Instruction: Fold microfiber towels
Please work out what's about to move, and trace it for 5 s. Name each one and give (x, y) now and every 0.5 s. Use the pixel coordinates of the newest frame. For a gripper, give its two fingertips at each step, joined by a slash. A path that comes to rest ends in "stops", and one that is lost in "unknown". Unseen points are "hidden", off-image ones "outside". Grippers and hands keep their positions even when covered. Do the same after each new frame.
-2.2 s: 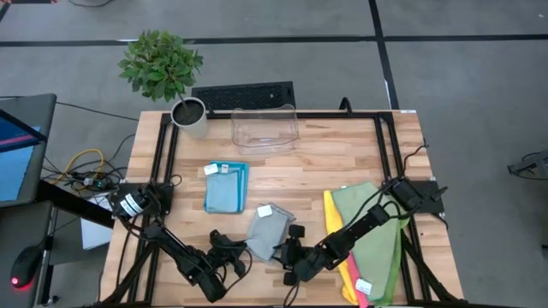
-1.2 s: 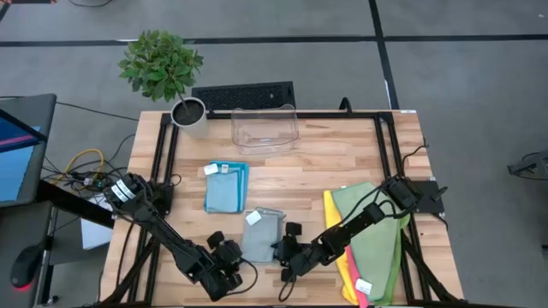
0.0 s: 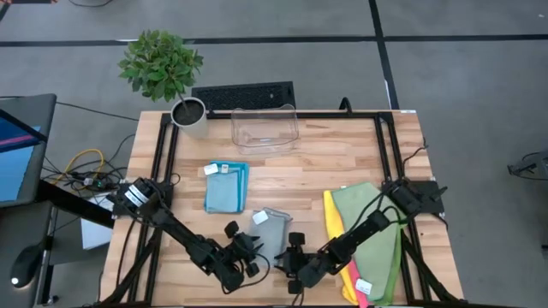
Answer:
gray microfiber towel: (268, 238) (268, 235) (267, 233) (266, 233) (266, 235) (267, 238) (256, 234) (238, 211) (230, 195) (228, 190) (226, 186)
robot's left gripper: (261, 237)/(264, 243) (260, 225)/(262, 228) (249, 231)/(255, 242) (241, 242)/(249, 252) (243, 243)/(252, 253) (244, 244)/(252, 254) (234, 240)/(242, 251) (222, 240)/(231, 251) (215, 240)/(224, 249) (211, 234)/(221, 243) (211, 233)/(221, 242)
robot's right gripper: (274, 266)/(275, 257) (280, 255)/(280, 248) (288, 228)/(290, 213) (270, 215)/(271, 200) (272, 221)/(272, 208) (273, 219)/(273, 219) (257, 215)/(257, 214) (233, 198)/(233, 197) (232, 170)/(232, 170) (230, 172)/(230, 172) (229, 171)/(229, 165)

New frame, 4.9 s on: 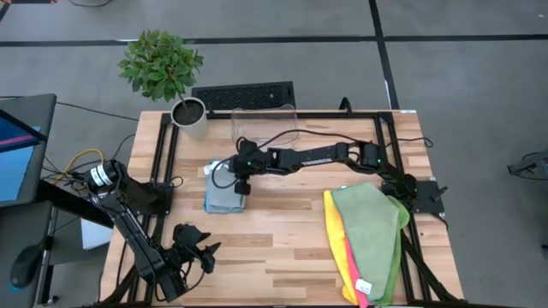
gray microfiber towel: (226, 186) (226, 186) (226, 186) (226, 186) (226, 186) (222, 186) (211, 186) (201, 186) (194, 186) stops
stack of blue microfiber towels: (226, 187) (226, 187) (226, 187) (226, 187) (226, 187) (222, 187) (212, 188) (201, 188) (195, 188) stops
robot's left gripper: (211, 233)/(220, 242) (215, 224)/(224, 233) (225, 194)/(236, 204) (257, 168)/(265, 179) (255, 179)/(262, 188) (243, 182)/(249, 192) (227, 183)/(234, 192) (205, 179)/(214, 188) (228, 182)/(235, 191) (239, 184)/(244, 193) (252, 182)/(257, 191)
robot's right gripper: (229, 170)/(229, 167) (228, 165)/(230, 151) (311, 160)/(315, 147) (342, 188)/(345, 179) (340, 206)/(345, 197) (338, 212)/(344, 203) (338, 213)/(343, 204) (336, 211)/(341, 202) (331, 206)/(339, 195) (336, 206)/(343, 196) (332, 200)/(333, 199)

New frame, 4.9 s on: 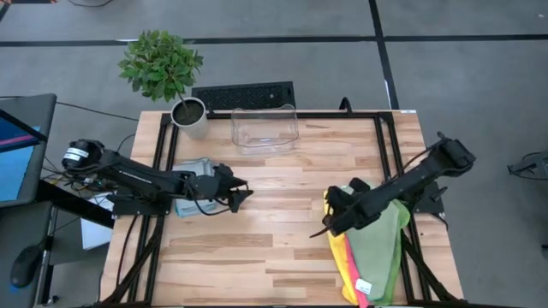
robot's left gripper: (248, 182)/(254, 191) (286, 197)/(288, 210) (327, 189)/(323, 202) (334, 184)/(329, 196) (335, 187)/(329, 198) (334, 183)/(329, 195) (340, 176)/(337, 190) (327, 182)/(323, 197) (316, 179)/(312, 197) (312, 186)/(307, 203) (311, 186)/(307, 203)
robot's right gripper: (335, 200)/(335, 199) (348, 229)/(352, 223) (372, 255)/(380, 246) (376, 253)/(383, 246) (374, 252)/(381, 245) (372, 251)/(378, 244) (371, 256)/(377, 248) (370, 268)/(376, 262) (363, 286)/(369, 278) (368, 305)/(376, 295) (372, 297)/(377, 289)

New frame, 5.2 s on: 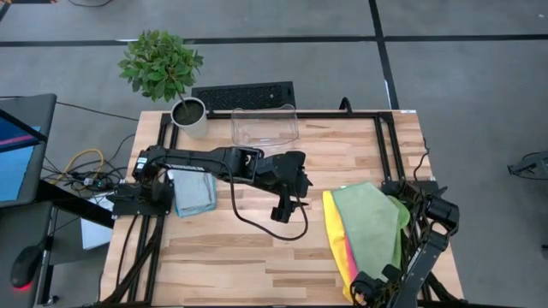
pale green microfiber towel: (370, 234) (371, 234) (372, 233) (373, 232) (373, 231) (374, 230) (361, 222) (335, 222) (318, 227) (317, 233) (316, 239)
pink microfiber towel: (363, 245) (365, 243) (366, 242) (367, 241) (367, 241) (367, 241) (366, 239) (362, 231) (361, 229) (361, 236) (361, 242)
robot's left gripper: (311, 186)/(307, 203) (313, 190)/(308, 207) (327, 198)/(319, 210) (338, 198)/(329, 207) (338, 194)/(333, 200) (337, 194)/(337, 195) (320, 173)/(320, 173) (279, 177)/(279, 177) (265, 207)/(265, 207) (257, 214)/(257, 214) (258, 211)/(258, 211)
robot's right gripper: (374, 294)/(376, 291) (379, 293)/(379, 293) (389, 297)/(389, 297) (389, 296)/(390, 295) (389, 296)/(390, 295) (388, 296)/(389, 295) (377, 285)/(377, 283) (352, 270)/(354, 267) (342, 267)/(343, 264) (349, 288)/(353, 274) (323, 306)/(321, 290)

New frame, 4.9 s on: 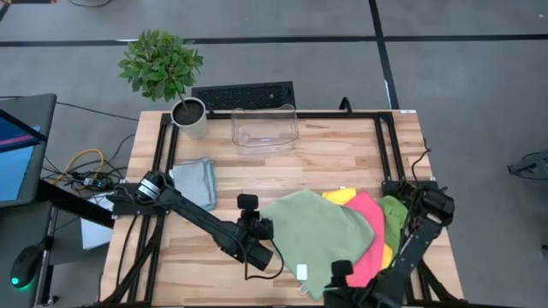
pale green microfiber towel: (316, 239) (316, 238) (315, 238) (303, 238) (276, 235) (268, 214) (263, 168) (272, 173) (276, 190) (274, 193) (272, 195)
robot's left gripper: (258, 211)/(258, 211) (258, 211)/(258, 211) (258, 211)/(258, 211) (250, 212)/(250, 212) (224, 207)/(224, 207) (226, 177)/(226, 177) (200, 130)/(200, 130) (212, 170)/(212, 170) (219, 215)/(219, 215) (219, 189)/(219, 189) (223, 178)/(223, 178)
robot's right gripper: (327, 302)/(326, 286) outside/(319, 295) (317, 298)/(317, 287) (322, 278)/(322, 278) (321, 257)/(321, 257) (297, 203)/(297, 203) (326, 144)/(326, 144) (329, 194)/(329, 194) (330, 238)/(330, 238) (326, 208)/(326, 208) (329, 200)/(329, 199)

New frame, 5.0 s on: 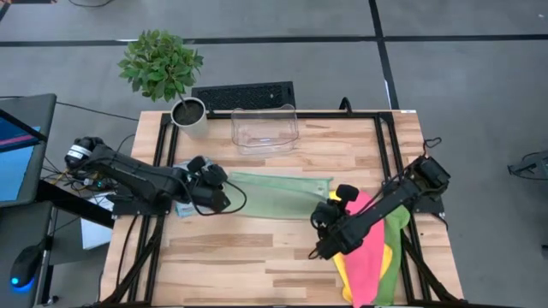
robot's left gripper: (223, 178)/(223, 178) (222, 180)/(222, 180) (227, 175)/(227, 175) (227, 175)/(227, 175) (228, 179)/(233, 188) (236, 195)/(238, 206) stops
robot's right gripper: (329, 200)/(329, 199) (325, 199)/(325, 199) (326, 197)/(326, 195) (325, 198)/(327, 193) (328, 197)/(332, 189) (322, 214)/(325, 205) (303, 212)/(303, 202) (305, 202)/(305, 200) (299, 199)/(299, 196) (299, 208)/(300, 199) (300, 201)/(300, 199)

